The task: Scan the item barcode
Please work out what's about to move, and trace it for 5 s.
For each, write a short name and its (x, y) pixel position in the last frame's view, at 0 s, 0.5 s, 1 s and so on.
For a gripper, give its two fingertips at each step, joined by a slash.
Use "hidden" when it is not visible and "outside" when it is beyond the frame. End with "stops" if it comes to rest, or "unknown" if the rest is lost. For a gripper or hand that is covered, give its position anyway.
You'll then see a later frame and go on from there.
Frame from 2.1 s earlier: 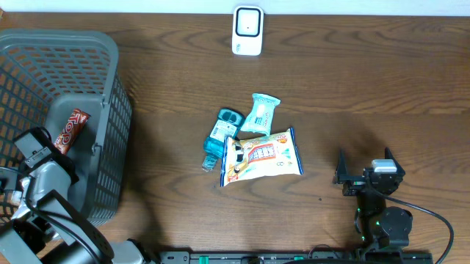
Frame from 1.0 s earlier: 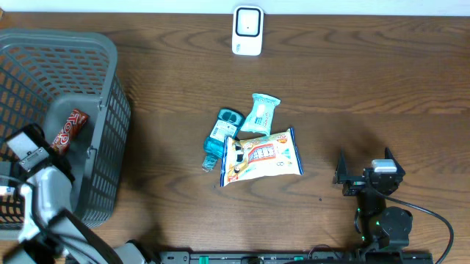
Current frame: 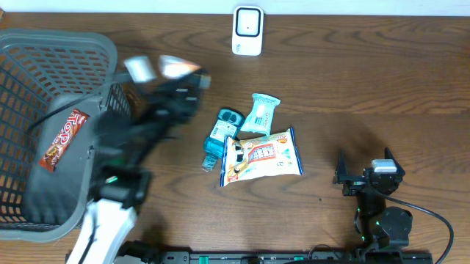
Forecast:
small orange packet: (178, 69) (253, 104) (282, 114) (291, 114) stops
red candy bar: (64, 140) (64, 140) (64, 140) (64, 140) (64, 140) hidden (64, 140) (64, 140) (65, 141) (58, 134) (45, 116)
large white and yellow wipes pack: (261, 157) (261, 157) (265, 160) (269, 163) stops
robot's left gripper: (199, 71)/(207, 70) (277, 108)/(288, 107) (276, 125)/(294, 121) (274, 120)/(300, 123) (158, 94)/(200, 91) (3, 109)/(48, 80) (21, 124)/(61, 107) (47, 139)/(83, 128) (65, 135)/(78, 131) (79, 143)/(80, 143) (36, 114)/(37, 114)

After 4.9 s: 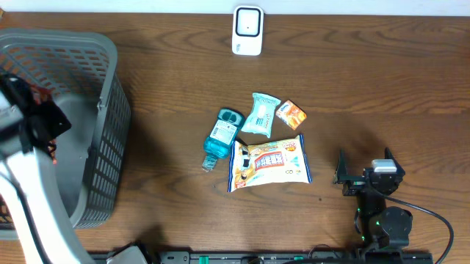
red candy bar: (44, 122) (57, 74) (185, 76) (272, 88) (306, 116) (324, 133) (328, 134) stops
robot's left gripper: (42, 118)/(44, 117) (68, 78)/(69, 77) (195, 77)/(196, 78) (297, 86)/(298, 87) (319, 118)/(320, 119) (316, 119)/(321, 122) (280, 106)/(286, 108) (226, 41)/(235, 44) (176, 24)/(205, 44) (148, 66)/(189, 88) (63, 147)/(123, 159)
robot's right gripper: (341, 150)/(383, 149) (341, 150)/(383, 149) (341, 150)/(383, 149) (341, 150)/(383, 149) (341, 150)/(383, 149) (341, 150)/(383, 149) (341, 150)/(383, 149) (341, 150)/(383, 149) (341, 150)/(383, 149) (341, 150)/(383, 149) (337, 148)/(368, 151)

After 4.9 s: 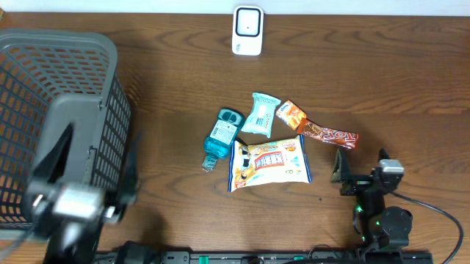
robot's left gripper: (75, 125)/(132, 138) (57, 194)/(120, 208) (42, 221)/(122, 238) outside/(85, 233) (47, 201)/(114, 202) (86, 178)/(140, 182) stops
robot's right gripper: (340, 149)/(377, 150) (304, 170)/(322, 160) (294, 188)/(307, 170) (305, 179)/(328, 171) (333, 167)/(369, 177) (325, 150)/(359, 158) (299, 153)/(336, 153) (258, 158)/(290, 148) (252, 170)/(274, 140) (266, 181)/(280, 152) (262, 176)/(275, 147)

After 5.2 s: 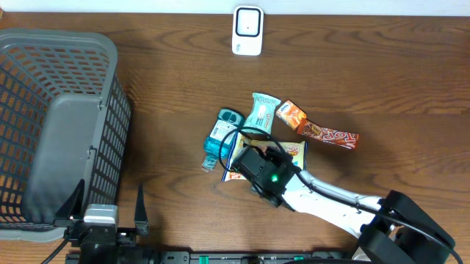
large white and yellow wipes pack: (265, 161) (266, 161) (239, 203) (236, 208) (235, 208) (234, 207) (233, 202) (234, 166) (248, 150) (255, 145) (259, 138)
robot's right gripper: (265, 178)/(275, 155) (270, 168)/(270, 168) (238, 188)/(238, 188) (229, 217)/(241, 182) (221, 240)/(230, 202) (235, 215)/(240, 203) (231, 207)/(231, 206) (228, 171)/(228, 171) (239, 154)/(239, 154) (247, 145)/(247, 146) (258, 134)/(259, 135)

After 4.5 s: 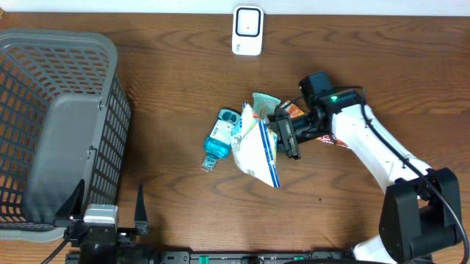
large white and yellow wipes pack: (255, 145) (259, 138) (263, 131) (259, 120) (244, 103) (230, 78) (225, 26) (234, 7) (250, 11) (330, 39) (437, 77)
robot's right gripper: (247, 145)/(247, 146) (258, 134)/(259, 135) (260, 125)/(260, 126) (257, 128)/(257, 129) (228, 128)/(228, 128) (227, 78)/(227, 78) (227, 11)/(227, 11) outside outside (343, 37)/(343, 37) (454, 90)/(455, 90)

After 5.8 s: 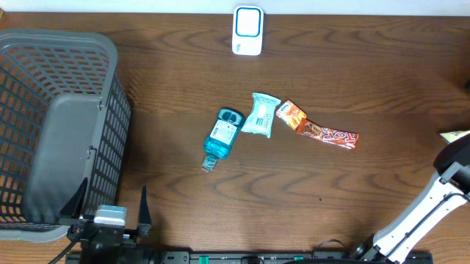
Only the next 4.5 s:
small orange packet: (291, 114) (291, 114) (291, 114) (291, 114) (289, 112) (287, 109) (287, 109) (287, 109) (285, 112) (281, 122)
robot's right gripper: outside (406, 38)/(440, 65) (300, 91)/(331, 100) (282, 115)/(303, 119) (282, 116)/(304, 120) (277, 114)/(299, 118) (288, 95)/(313, 115) (292, 96)/(307, 111) (290, 107)/(299, 117) (293, 114)/(293, 114)

